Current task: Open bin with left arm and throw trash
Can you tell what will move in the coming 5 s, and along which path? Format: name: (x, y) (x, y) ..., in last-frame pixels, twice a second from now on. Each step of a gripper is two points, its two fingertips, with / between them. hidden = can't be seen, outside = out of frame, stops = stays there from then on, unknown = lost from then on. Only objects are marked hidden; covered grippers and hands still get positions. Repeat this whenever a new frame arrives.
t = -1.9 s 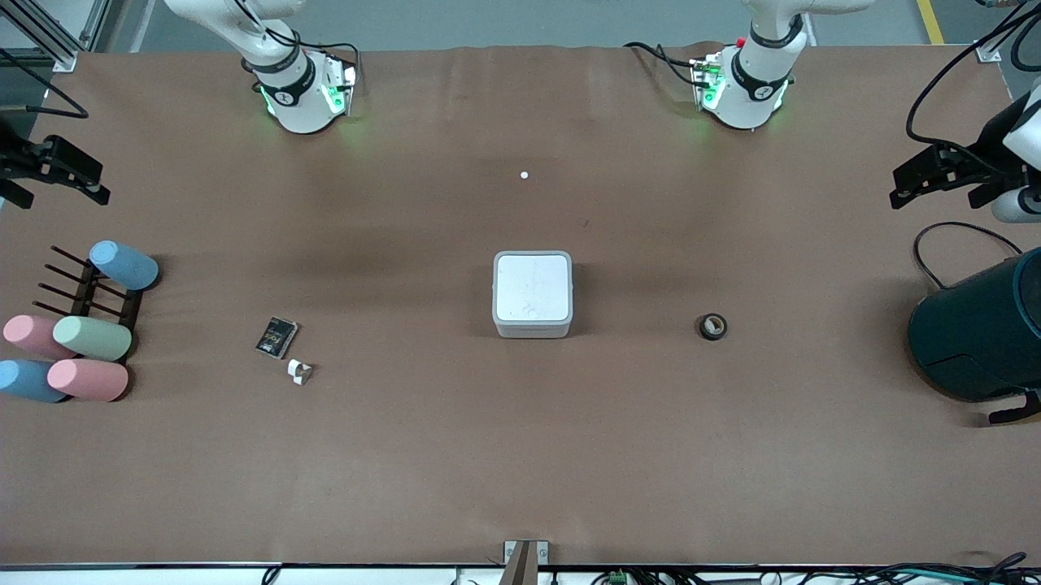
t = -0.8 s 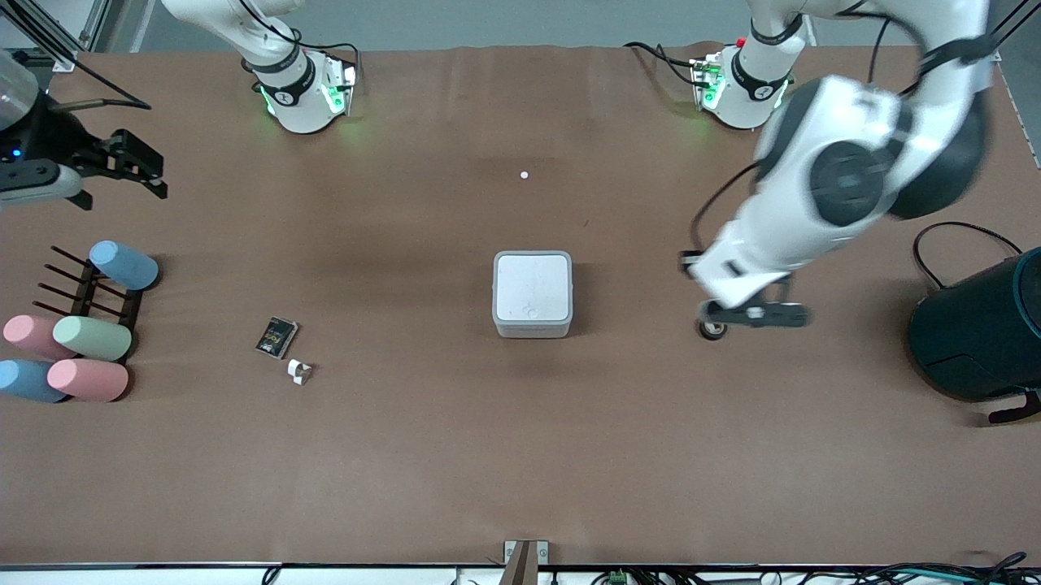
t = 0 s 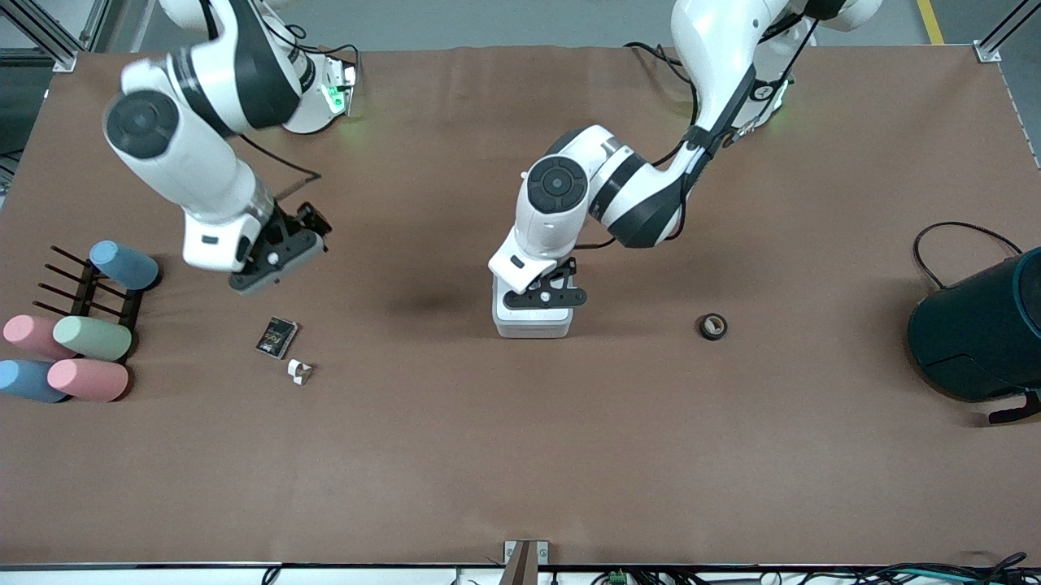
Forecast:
white bin lid: (532, 288) (532, 288) (532, 273) (532, 259) (532, 249) stops
small white scrap: (299, 370) (299, 370) hidden hidden hidden hidden hidden (330, 361) (404, 344) hidden hidden
robot's left gripper: (533, 284)/(534, 284) (533, 295)/(533, 295) (552, 299)/(553, 299) (671, 319)/(673, 320) (698, 332)/(726, 333) (687, 321)/(732, 323) (698, 321)/(742, 323) (694, 321)/(735, 323) (701, 325)/(726, 326) (700, 319)/(728, 321) (648, 309)/(676, 309)
robot's right gripper: (280, 281)/(324, 253) (283, 326)/(314, 288) (278, 359)/(301, 321) (281, 385)/(304, 347) (291, 391)/(311, 357) (292, 385)/(304, 365) (299, 377)/(303, 370) (318, 370)/(320, 366) (389, 355)/(392, 351) (479, 299)/(482, 296) (520, 260)/(525, 256)

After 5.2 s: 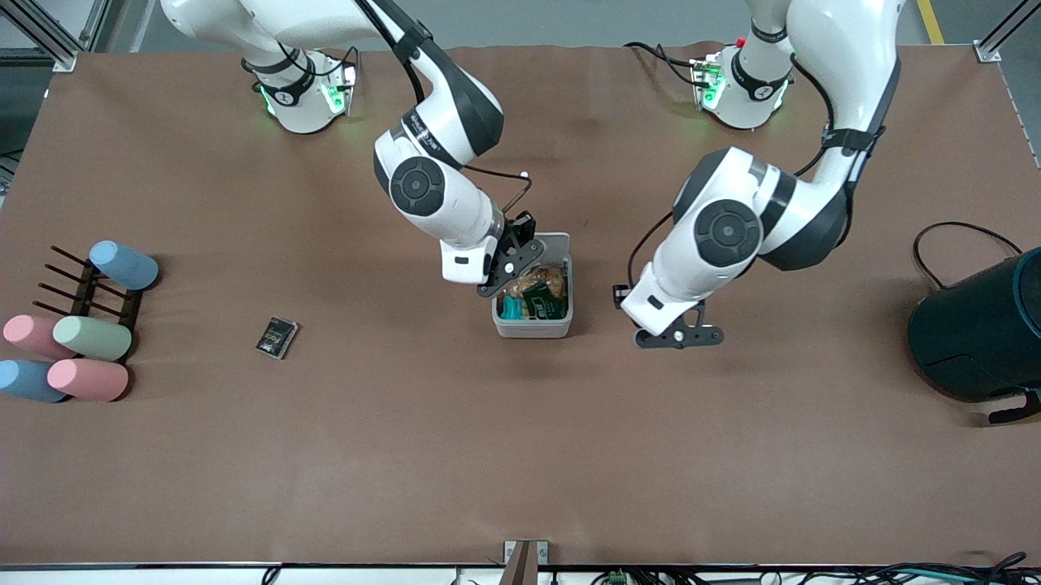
small black packet: (276, 336) (276, 336) (276, 336) hidden hidden (276, 336) (276, 336) (278, 337) (284, 339) (326, 332) (405, 310)
robot's left gripper: (630, 308)/(657, 307) (588, 305)/(615, 302) (535, 288)/(561, 282) (512, 299)/(551, 289) (584, 312)/(635, 302) (768, 289)/(830, 282) (881, 227)/(950, 218) (892, 182)/(961, 177) (899, 207)/(968, 204) (894, 215)/(963, 214) (889, 214)/(959, 213)
robot's right gripper: (516, 262)/(527, 253) (494, 280)/(518, 261) (394, 338)/(428, 318) (327, 349)/(366, 330) (271, 356)/(313, 340) (255, 353)/(296, 340) (251, 350)/(289, 340) (270, 346)/(296, 340) (283, 344)/(296, 341) (317, 340)/(329, 339) (402, 314)/(415, 315)

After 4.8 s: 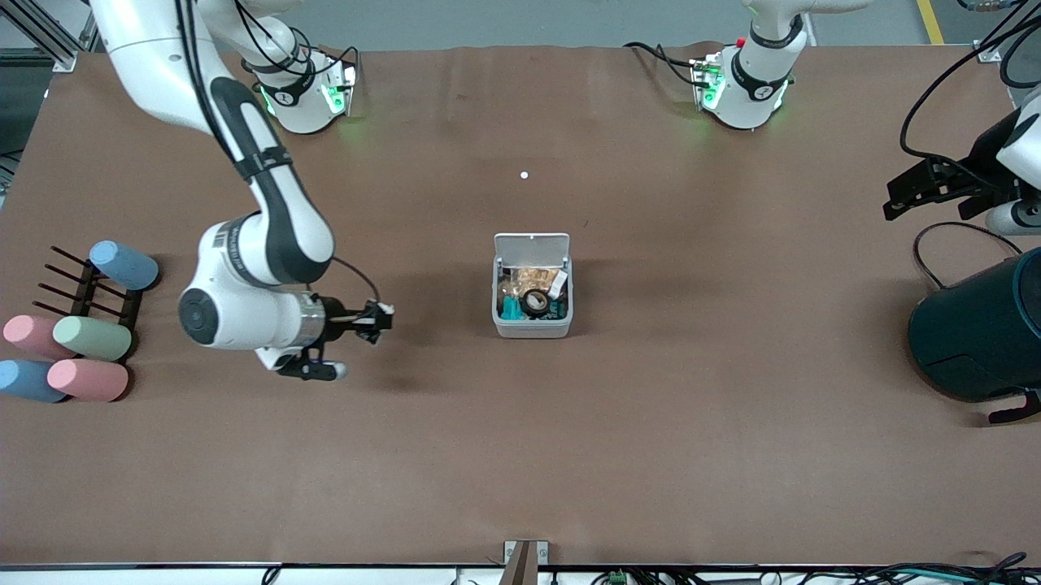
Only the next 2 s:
small black packet: (371, 323) (458, 290) (481, 285) (503, 281) (522, 278)
robot's right gripper: (372, 325)/(384, 326) (454, 291)/(468, 293) (506, 265)/(520, 268) (510, 266)/(529, 270) (505, 272)/(537, 279)

